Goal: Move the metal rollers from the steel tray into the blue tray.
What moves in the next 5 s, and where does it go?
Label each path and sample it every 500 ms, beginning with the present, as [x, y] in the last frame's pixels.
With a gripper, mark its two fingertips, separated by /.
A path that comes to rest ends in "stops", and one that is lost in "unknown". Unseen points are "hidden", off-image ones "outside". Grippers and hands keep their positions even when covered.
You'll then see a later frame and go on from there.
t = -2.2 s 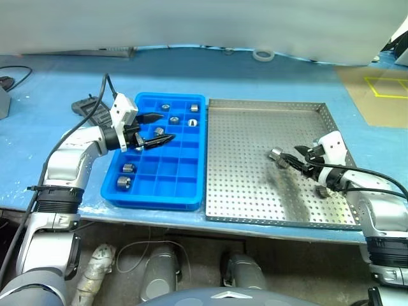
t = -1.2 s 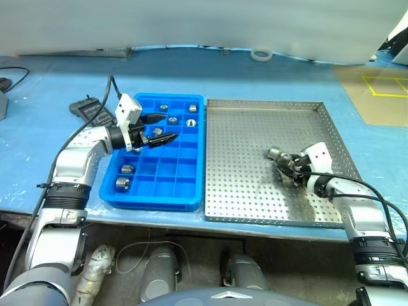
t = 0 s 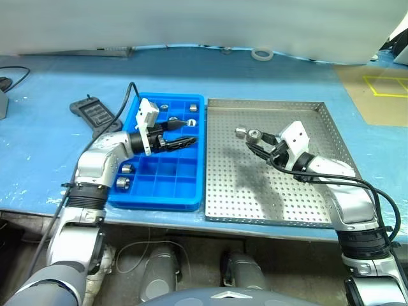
small metal roller: [240, 133] [227, 122] [219, 123] [215, 122] [215, 123] [215, 124] [198, 118] [179, 120] [175, 135] [173, 146] [171, 150]
large metal roller: [254, 136] [241, 124] [232, 125] [227, 125] [227, 124] [227, 125] [227, 122] [229, 123] [231, 129] [233, 133] [234, 133]
left gripper: [187, 122]/[198, 139] [213, 118]/[222, 122] [221, 116]/[228, 119] [220, 116]/[228, 119] [217, 116]/[224, 119] [216, 116]/[223, 119] [199, 111]/[206, 114] [181, 113]/[188, 117] [179, 130]/[185, 136] [178, 140]/[184, 148] [182, 133]/[190, 142]
right gripper: [259, 133]/[245, 143] [247, 121]/[232, 132] [238, 120]/[224, 134] [233, 119]/[220, 134] [233, 120]/[220, 133] [233, 120]/[220, 133] [233, 118]/[221, 131] [235, 118]/[222, 131] [237, 124]/[225, 137] [239, 129]/[227, 141] [239, 129]/[227, 141]

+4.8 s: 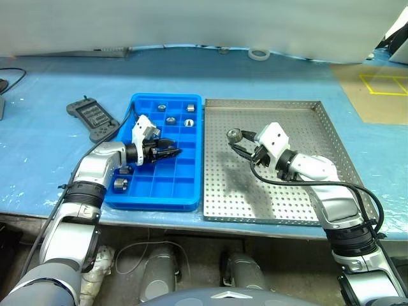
large metal roller: [235, 136] [232, 129] [228, 128] [225, 127] [225, 126] [224, 123] [196, 134] [167, 165] [163, 180] [164, 185] [165, 187]
left gripper: [175, 142]/[182, 150] [193, 121]/[201, 129] [211, 121]/[220, 127] [223, 124]/[233, 128] [224, 124]/[235, 129] [223, 122]/[233, 126] [198, 131]/[206, 137] [168, 161]/[175, 173] [164, 174]/[169, 189] [186, 156]/[194, 172] [214, 136]/[225, 152]
right gripper: [240, 132]/[228, 143] [238, 126]/[226, 138] [233, 123]/[222, 136] [231, 122]/[220, 136] [231, 122]/[220, 136] [230, 120]/[219, 135] [233, 131]/[221, 150] [236, 139]/[224, 159] [237, 139]/[226, 159] [241, 87]/[226, 100] [249, 34]/[237, 31]

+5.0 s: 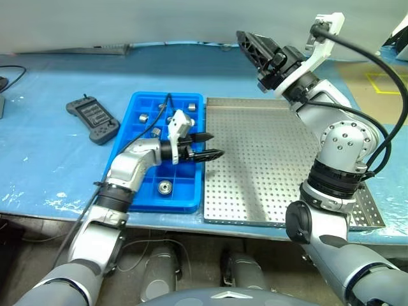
small metal roller: [264, 86] [254, 103] [248, 114] [246, 112] [243, 110] [218, 113] [195, 133] [187, 146] [190, 150] stops
left gripper: [214, 136]/[225, 152] [233, 112]/[248, 129] [244, 106]/[260, 124] [242, 105]/[255, 119] [240, 104]/[251, 113] [220, 110]/[228, 118] [196, 130]/[203, 137] [190, 138]/[197, 150] [168, 117]/[174, 132] [165, 120]/[171, 136] [175, 145]/[179, 161]
right gripper: [249, 34]/[237, 31] [242, 50]/[228, 49] [229, 69]/[220, 69] [228, 72]/[218, 71] [227, 74]/[217, 73] [228, 78]/[216, 77] [230, 86]/[214, 85] [234, 88]/[217, 88] [251, 113]/[234, 120] [319, 137]/[305, 142] [336, 148]/[315, 160]

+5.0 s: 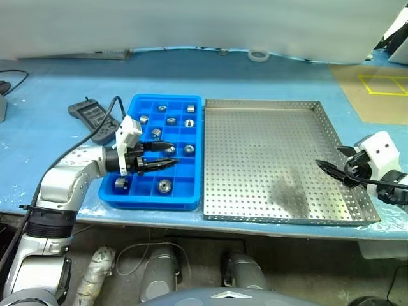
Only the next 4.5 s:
left gripper: [175, 145]/[179, 161] [167, 140]/[173, 156] [112, 136]/[122, 152] [120, 141]/[128, 157] [131, 139]/[139, 155] [131, 126]/[141, 140] [149, 127]/[159, 141] [160, 128]/[169, 142] [167, 127]/[175, 141] [170, 127]/[177, 141]
right gripper: [336, 148]/[315, 160] [306, 140]/[287, 155] [267, 134]/[252, 150] [254, 136]/[240, 151] [251, 138]/[236, 153] [249, 135]/[235, 151] [256, 140]/[243, 156] [261, 139]/[246, 155] [263, 140]/[248, 156] [265, 142]/[250, 158]

